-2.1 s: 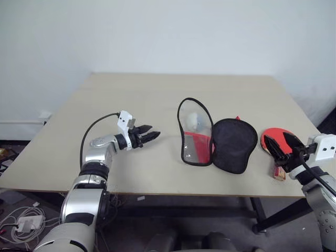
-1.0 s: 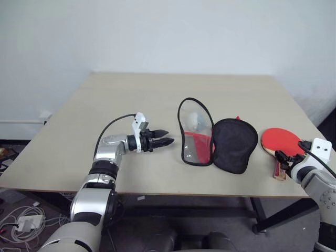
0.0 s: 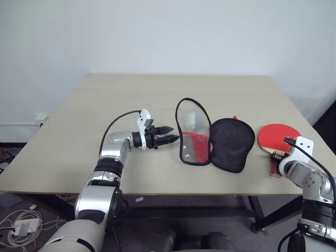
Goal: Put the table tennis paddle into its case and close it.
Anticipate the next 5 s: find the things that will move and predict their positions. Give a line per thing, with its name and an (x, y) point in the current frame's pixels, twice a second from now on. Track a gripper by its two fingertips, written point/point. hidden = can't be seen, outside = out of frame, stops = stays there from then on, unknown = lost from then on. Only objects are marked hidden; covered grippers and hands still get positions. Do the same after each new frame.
red table tennis paddle: (278, 144) (252, 111) (230, 133) (230, 134) (229, 136) (226, 136) (232, 135) (232, 135) (235, 136) stops
red and black paddle case: (214, 138) (212, 138) (211, 138) (211, 137) (211, 137) (212, 136) (220, 135) (229, 138) (232, 140) stops
left gripper: (180, 137)/(174, 129) (181, 138)/(175, 129) (182, 138)/(176, 130) (183, 139)/(177, 131) (184, 140)/(178, 132) (186, 138)/(180, 130) (196, 131)/(191, 123) (224, 136)/(218, 128) (221, 140)/(216, 135) (220, 145)/(215, 142) (228, 147)/(222, 145)
right gripper: (272, 155)/(281, 157) (244, 124)/(253, 127) (223, 140)/(232, 142) (222, 142)/(231, 144) (222, 144)/(230, 146) (225, 134)/(235, 137) (264, 82)/(279, 93) (275, 103)/(289, 108) (252, 136)/(269, 141) (250, 145)/(267, 149) (250, 149)/(268, 153)

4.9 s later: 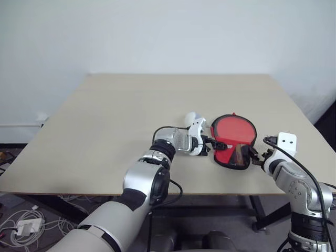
red table tennis paddle: (236, 136) (236, 136) (237, 136) (233, 142) (230, 157) (229, 170) (228, 172) stops
red and black paddle case: (234, 140) (234, 140) (236, 140) (232, 147) (228, 163) (227, 178) (226, 179) stops
blue and white plush keychain: (194, 121) (194, 121) (195, 121) (193, 123) (196, 128) (199, 135) (199, 135) (199, 135) (199, 135) (201, 136) (206, 138)
left gripper: (228, 147)/(222, 144) (230, 149)/(223, 146) (224, 150)/(219, 148) (217, 155)/(213, 153) (210, 171)/(207, 169) (207, 176)/(203, 173) (205, 147)/(202, 143) (205, 130)/(201, 127) (208, 122)/(195, 117) (210, 138)/(201, 131) (208, 138)/(203, 134)
right gripper: (249, 149)/(267, 153) (255, 149)/(271, 154) (256, 149)/(272, 154) (259, 145)/(275, 151) (258, 144)/(274, 150) (246, 144)/(263, 148) (221, 147)/(238, 149) (208, 154)/(224, 155) (208, 154)/(225, 155) stops

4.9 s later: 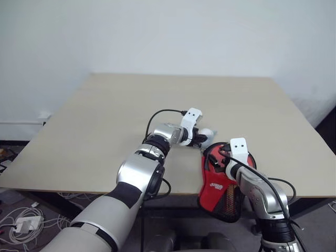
blue and white plush keychain: (205, 138) (209, 137) (217, 131) (218, 125) (228, 133) (223, 135) (212, 132) (208, 130) stops
left gripper: (207, 138)/(202, 134) (209, 137)/(205, 134) (218, 130)/(214, 127) (219, 123)/(215, 121) (233, 135)/(226, 131) (236, 142)/(229, 131) (214, 151)/(213, 139) (219, 168)/(218, 155) (230, 178)/(227, 163) stops
right gripper: (209, 155)/(225, 156) (209, 157)/(225, 157) (211, 158)/(226, 159) (212, 159)/(228, 161) (212, 160)/(228, 161) (218, 160)/(234, 161) (239, 153)/(257, 156) (245, 135)/(264, 138) (225, 125)/(244, 126) (209, 126)/(225, 126) (209, 127)/(221, 127)

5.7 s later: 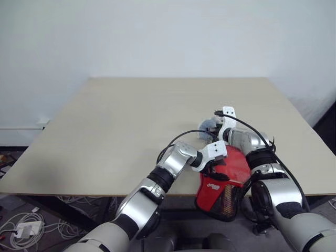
red table tennis paddle: (227, 174) (229, 174) (233, 175) (241, 180) (240, 180) (240, 180) (241, 180) (241, 181) (242, 181) (243, 183) (243, 184)
red and black paddle case: (224, 181) (226, 181) (229, 182) (235, 184) (234, 184) (234, 185) (235, 185) (235, 186) (236, 187) (236, 188) (237, 189)
blue and white plush keychain: (209, 130) (232, 124) (262, 133) (289, 151) (280, 154) (280, 154) (281, 156) (285, 164) (288, 171) (290, 181) (283, 192)
left gripper: (230, 179)/(226, 164) (232, 179)/(228, 164) (235, 181)/(230, 166) (238, 187)/(235, 171) (237, 181)/(233, 167) (237, 179)/(233, 164) (239, 183)/(236, 167) (239, 184)/(237, 168) (239, 185)/(238, 170) (240, 187)/(239, 171) (240, 189)/(239, 173)
right gripper: (208, 129)/(216, 127) (227, 124)/(235, 123) (257, 136)/(265, 134) (284, 153)/(292, 151) (274, 155)/(281, 154) (273, 155)/(281, 154) (274, 157)/(282, 156) (278, 164)/(286, 163) (282, 172)/(290, 170) (284, 182)/(292, 180) (279, 196)/(288, 193)

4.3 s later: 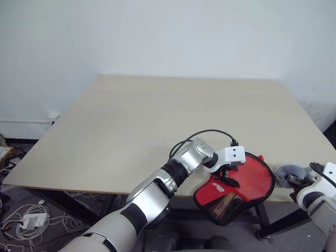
blue and white plush keychain: (292, 176) (286, 187) (280, 199) (272, 207) (260, 198) (253, 195) (249, 197) (239, 211) (228, 227) (221, 233) (219, 225)
left gripper: (240, 186)/(238, 171) (240, 188)/(239, 173) (240, 191)/(239, 174) (240, 192)/(239, 176) (240, 192)/(239, 176) (240, 192)/(239, 176) (240, 193)/(239, 177) (240, 193)/(240, 177) (240, 194)/(240, 178) stops
right gripper: (286, 177)/(294, 175) (281, 190)/(290, 188) (276, 204)/(286, 201) (270, 214)/(281, 210) (263, 193)/(281, 189) (256, 190)/(274, 186) (247, 195)/(261, 189) (238, 211)/(249, 204) (230, 231)/(238, 222) (222, 237)/(230, 226) (218, 225)/(227, 214)

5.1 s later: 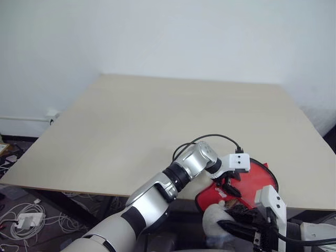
red table tennis paddle: (245, 187) (244, 187) (236, 182) (244, 187) (243, 187) (243, 186) (244, 180) (247, 152) (239, 147) (231, 150) (224, 152)
red and black paddle case: (238, 192) (237, 192) (230, 186) (237, 192) (237, 192) (237, 191) (238, 185) (243, 158) (236, 152) (228, 155) (222, 157)
blue and white plush keychain: (218, 224) (245, 223) (243, 216) (236, 238) (224, 224) (239, 221) (247, 225) (253, 214) (249, 209) (245, 207) (242, 206)
left gripper: (242, 196)/(240, 180) (240, 195)/(239, 178) (235, 188)/(234, 173) (239, 195)/(238, 179) (240, 194)/(238, 179) (240, 189)/(236, 175) (232, 177)/(227, 166) (218, 178)/(216, 169) (212, 173)/(210, 165) (208, 162)/(205, 154) (198, 150)/(193, 142)
right gripper: (217, 223)/(226, 211) (233, 180)/(243, 170) (223, 168)/(235, 163) (270, 174)/(285, 172) (267, 169)/(281, 169) (262, 174)/(272, 177) (268, 166)/(274, 171) (270, 132)/(275, 138) (259, 125)/(266, 131) (247, 127)/(257, 133) (241, 125)/(256, 127)

